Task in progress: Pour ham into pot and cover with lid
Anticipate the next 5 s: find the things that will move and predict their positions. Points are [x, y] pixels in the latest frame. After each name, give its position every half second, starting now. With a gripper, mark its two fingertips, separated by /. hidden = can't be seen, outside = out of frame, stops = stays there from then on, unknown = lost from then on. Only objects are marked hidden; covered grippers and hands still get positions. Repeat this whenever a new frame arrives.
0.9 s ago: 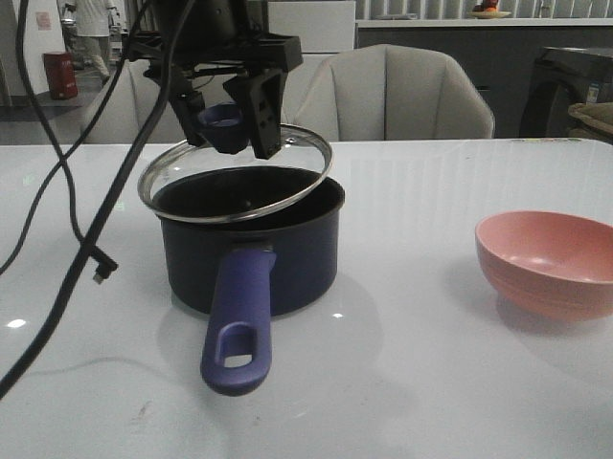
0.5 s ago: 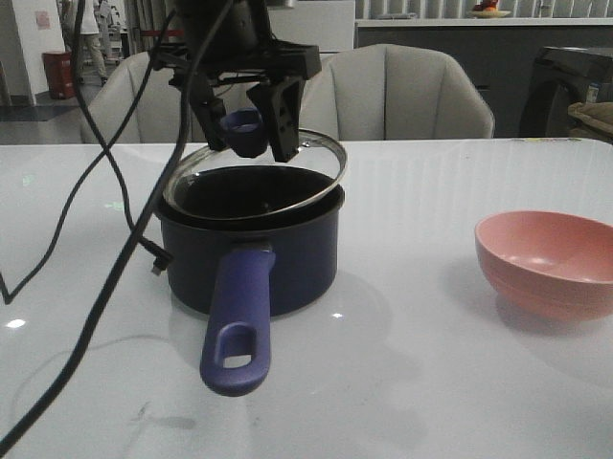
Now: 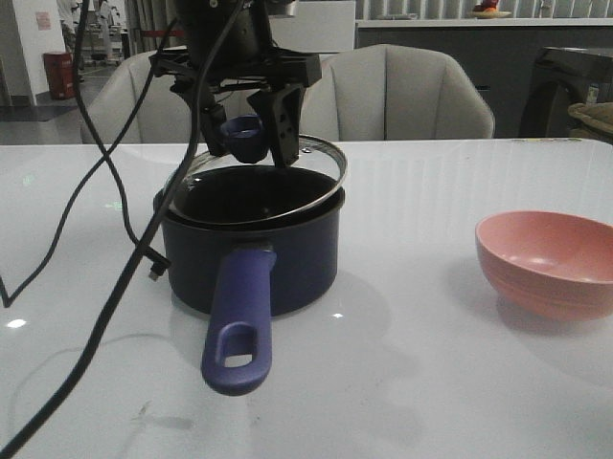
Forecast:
glass lid with blue knob: [255, 177] [258, 177] [252, 180] [250, 183] [243, 188] stops
black robot gripper: [217, 154]/[284, 165] [221, 155]/[288, 166] [214, 157]/[282, 169] [211, 160]/[282, 172] [221, 144]/[285, 148] [193, 52]/[268, 69] outside outside outside outside outside

